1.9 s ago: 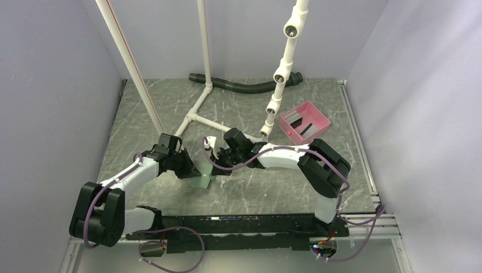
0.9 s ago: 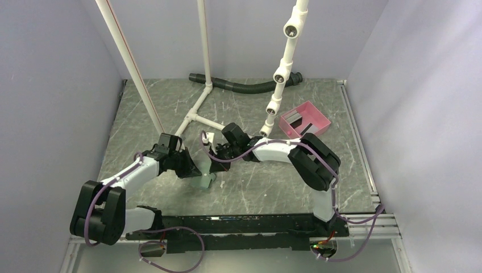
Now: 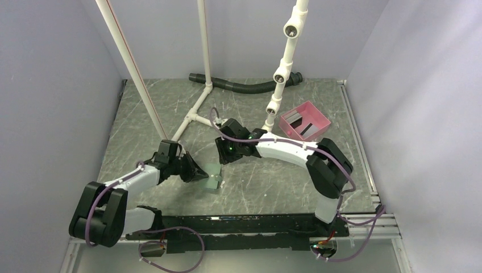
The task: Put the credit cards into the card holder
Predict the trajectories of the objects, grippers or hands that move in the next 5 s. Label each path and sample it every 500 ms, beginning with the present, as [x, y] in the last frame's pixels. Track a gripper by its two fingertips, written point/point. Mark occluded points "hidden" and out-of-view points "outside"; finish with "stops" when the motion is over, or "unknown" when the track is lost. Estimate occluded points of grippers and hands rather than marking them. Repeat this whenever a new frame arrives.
robot's left gripper: [208, 175]/[208, 175] [198, 171]/[205, 166] [200, 182]/[205, 179] [208, 185]/[211, 183] [206, 184]/[210, 181] [206, 182]/[210, 180] [205, 182]/[210, 179] [208, 171]/[210, 170] [213, 172]/[214, 171] stops
robot's right gripper: [221, 163]/[227, 160] [218, 173]/[229, 173] [213, 173]/[223, 173] [223, 174]/[229, 174] [223, 172]/[225, 172] [222, 172]/[225, 171] [223, 172]/[224, 172] [224, 171]/[224, 171] [222, 174]/[223, 174] [220, 174]/[221, 174] [218, 176]/[220, 176]

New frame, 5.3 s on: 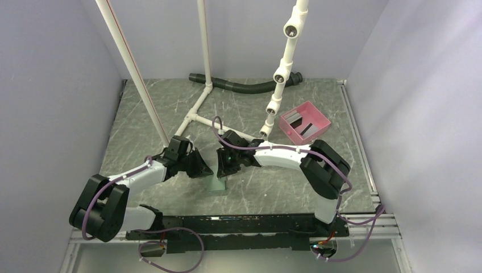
robot's left gripper: [212, 172]/[212, 172] [212, 172]/[212, 172] [209, 174]/[212, 172] [200, 185]/[206, 182] [209, 185]/[211, 183] [209, 184]/[211, 183] [209, 184]/[210, 183] [208, 184]/[209, 183] [210, 184]/[211, 183] [206, 186]/[207, 185] [204, 186]/[205, 185]

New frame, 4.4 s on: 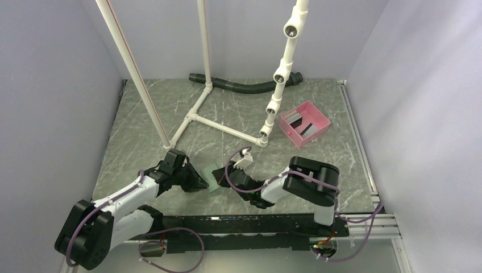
green card holder: [214, 178] [212, 179] [210, 179] [209, 179] [217, 190] [218, 191] [219, 188] [207, 178] [157, 184] hidden hidden
robot's left gripper: [207, 185]/[208, 184] [204, 186]/[205, 185] [203, 184]/[204, 183] [200, 181]/[201, 179] [190, 170]/[198, 164] [199, 193]/[214, 183] [212, 192]/[224, 185] [212, 179]/[212, 179] [154, 184]/[154, 184] [134, 176]/[134, 176] [136, 183]/[136, 183]
robot's right gripper: [214, 174]/[214, 174] [212, 175]/[212, 175] [213, 176]/[213, 176] [212, 177]/[212, 177] [210, 181]/[225, 174] [230, 186]/[247, 178] [230, 194]/[245, 186] [233, 191]/[249, 183] [235, 192]/[251, 183] [240, 189]/[256, 178] [243, 187]/[260, 176]

